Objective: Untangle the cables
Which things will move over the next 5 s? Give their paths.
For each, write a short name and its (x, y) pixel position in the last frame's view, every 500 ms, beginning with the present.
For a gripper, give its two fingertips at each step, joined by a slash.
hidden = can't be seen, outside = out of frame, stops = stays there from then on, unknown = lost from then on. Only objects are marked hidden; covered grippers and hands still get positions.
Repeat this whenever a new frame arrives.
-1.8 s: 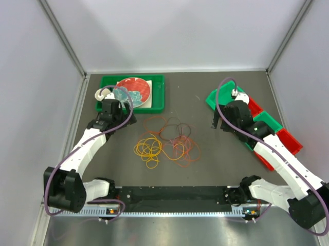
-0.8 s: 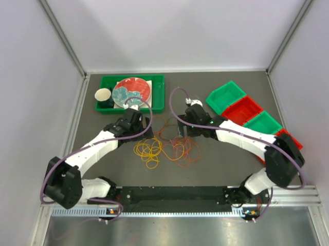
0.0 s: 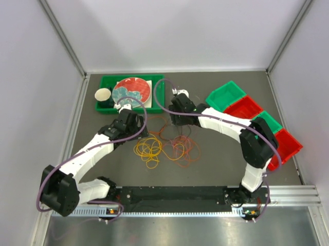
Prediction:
dark brown cable: (176, 131) (176, 130) (176, 129) (176, 129) (176, 129) (178, 118) (181, 94) (183, 104) (185, 103) (188, 97) (192, 90)
pink cable: (180, 148) (180, 148) (180, 148) (180, 148) (180, 148) (180, 143) (179, 135) (179, 134) (179, 133) (179, 131) (182, 122)
long orange cable: (184, 146) (184, 146) (184, 146) (184, 146) (184, 146) (183, 142) (181, 134) stops
short orange cable: (156, 126) (156, 126) (156, 126) (156, 126) (156, 126) (162, 121) (173, 111) (169, 117) (171, 118) (172, 115) (170, 112)
robot's left gripper: (129, 136)/(146, 132) (129, 136)/(146, 132) (129, 136)/(146, 132) (129, 135)/(145, 132) (129, 136)/(145, 132) (129, 136)/(146, 132) (130, 135)/(147, 131) (148, 131)/(162, 130) (158, 124)/(171, 124) (170, 123)/(170, 123) (152, 130)/(152, 130)
robot's right gripper: (173, 123)/(183, 121) (176, 128)/(186, 124) (180, 122)/(181, 121) (177, 125)/(184, 123) (179, 125)/(181, 125) (182, 117)/(182, 117) (187, 82)/(187, 82) (190, 104)/(190, 104) (187, 98)/(187, 98) (193, 94)/(193, 94) (201, 70)/(201, 70)

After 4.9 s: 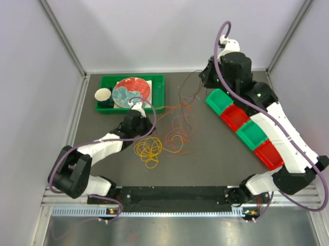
dark brown cable: (191, 91) (194, 86) (199, 90) (192, 98) (190, 98) (190, 97) (190, 97) (188, 96) (190, 96) (192, 94) (196, 88)
pink cable: (182, 122) (182, 119) (184, 124) (183, 129) (183, 130) (183, 130) (183, 130) (181, 131) (176, 134) (173, 137) (172, 137)
long orange cable: (181, 131) (180, 133) (182, 135) (183, 134) (183, 133) (184, 132) (183, 132) (182, 133) (173, 133) (167, 133) (167, 133)
short orange cable: (171, 112) (167, 113) (145, 123) stops
robot's left gripper: (155, 128)/(155, 128) (143, 134)/(143, 134) (132, 136)/(132, 136) (139, 125)/(152, 121) (160, 117)/(172, 119) (167, 109)/(178, 114) (178, 108)/(185, 112) (177, 114)/(177, 114) (147, 120)/(147, 120) (133, 125)/(133, 125) (132, 129)/(132, 129)
robot's right gripper: (201, 74)/(201, 74) (202, 69)/(202, 69) (204, 72)/(204, 72) (193, 86)/(193, 86) (192, 84)/(192, 84) (193, 83)/(193, 83) (193, 83)/(193, 83) (193, 83)/(193, 83) (202, 79)/(202, 79) (209, 91)/(209, 91) (222, 57)/(222, 57)

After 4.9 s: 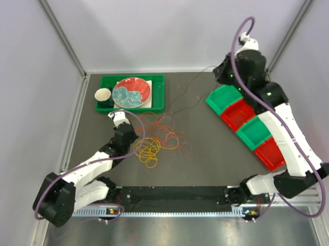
dark brown cable: (193, 92) (206, 74) (236, 72) (230, 77) (238, 75) (244, 77) (247, 83) (247, 85) (240, 93) (236, 103) (236, 105)
robot's left gripper: (132, 128)/(132, 128) (133, 131)/(133, 131) (138, 130)/(138, 130) (143, 123)/(154, 122) (143, 120)/(154, 120) (143, 121)/(154, 120) (143, 121)/(154, 120) (144, 119)/(155, 119) (145, 121)/(156, 120) stops
robot's right gripper: (215, 70)/(215, 70) (235, 41)/(235, 41) (234, 54)/(234, 54) (239, 53)/(239, 53) (252, 52)/(252, 52) (264, 53)/(264, 53) (261, 66)/(261, 66) (267, 59)/(267, 59) (254, 79)/(254, 79) (250, 99)/(250, 99) (250, 104)/(250, 104)

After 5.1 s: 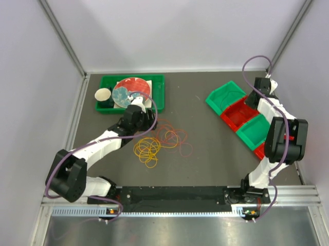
dark brown cable: (236, 105) (236, 106) (235, 107) (234, 109) (237, 110) (239, 112) stops
robot's left gripper: (146, 123)/(157, 122) (147, 123)/(157, 122) (147, 123)/(158, 123) (147, 123)/(157, 123) (147, 124)/(157, 123) (148, 124)/(158, 123) (148, 124)/(158, 123) (149, 124)/(159, 123) (149, 123)/(159, 123) (137, 124)/(150, 122) (131, 125)/(144, 121)
robot's right gripper: (249, 105)/(249, 105) (243, 102)/(248, 105) (243, 92)/(249, 95) (223, 95)/(229, 97) (233, 96)/(233, 96) (246, 106)/(246, 106) (240, 110)/(244, 112) (242, 100)/(249, 104) (235, 100)/(241, 103) (191, 133)/(202, 132) (171, 139)/(183, 137)

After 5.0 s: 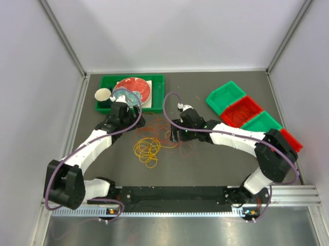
pink cable: (174, 139) (173, 139) (170, 138) (178, 110) (205, 95) (221, 95) (224, 96) stops
robot's left gripper: (131, 125)/(144, 121) (135, 126)/(147, 123) (136, 126)/(148, 123) (136, 126)/(149, 123) (137, 126)/(149, 122) (140, 127)/(151, 124) (141, 126)/(152, 122) stops
robot's right gripper: (171, 139)/(183, 137) (170, 137)/(178, 136) (171, 135)/(171, 135) (183, 105)/(183, 105) (213, 82)/(213, 82) (226, 81)/(226, 81) (230, 81)/(230, 81) (229, 92)/(229, 92) (235, 90)/(235, 90) (235, 93)/(235, 93) (229, 89)/(229, 89)

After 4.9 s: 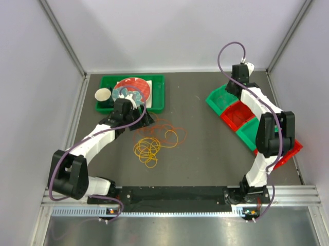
long orange cable: (168, 133) (168, 133) (168, 133) (168, 133) (168, 133) (168, 133) (168, 132) (174, 121) (185, 112) (189, 125) (189, 128)
robot's left gripper: (143, 125)/(154, 121) (143, 126)/(154, 123) (144, 126)/(155, 123) (143, 125)/(154, 122) (132, 127)/(145, 123) (126, 131)/(140, 125) (125, 132)/(140, 126) (126, 132)/(140, 126) (130, 133)/(144, 128) (135, 135)/(148, 130) (156, 146)/(168, 147)
robot's right gripper: (231, 89)/(231, 89) (228, 94)/(228, 94) (229, 91)/(236, 94) (226, 87)/(233, 89) (179, 130)/(189, 128) (163, 127)/(174, 124) (168, 125)/(168, 125) (180, 109)/(180, 109) (198, 95)/(198, 95) (201, 115)/(201, 115) (204, 116)/(204, 116)

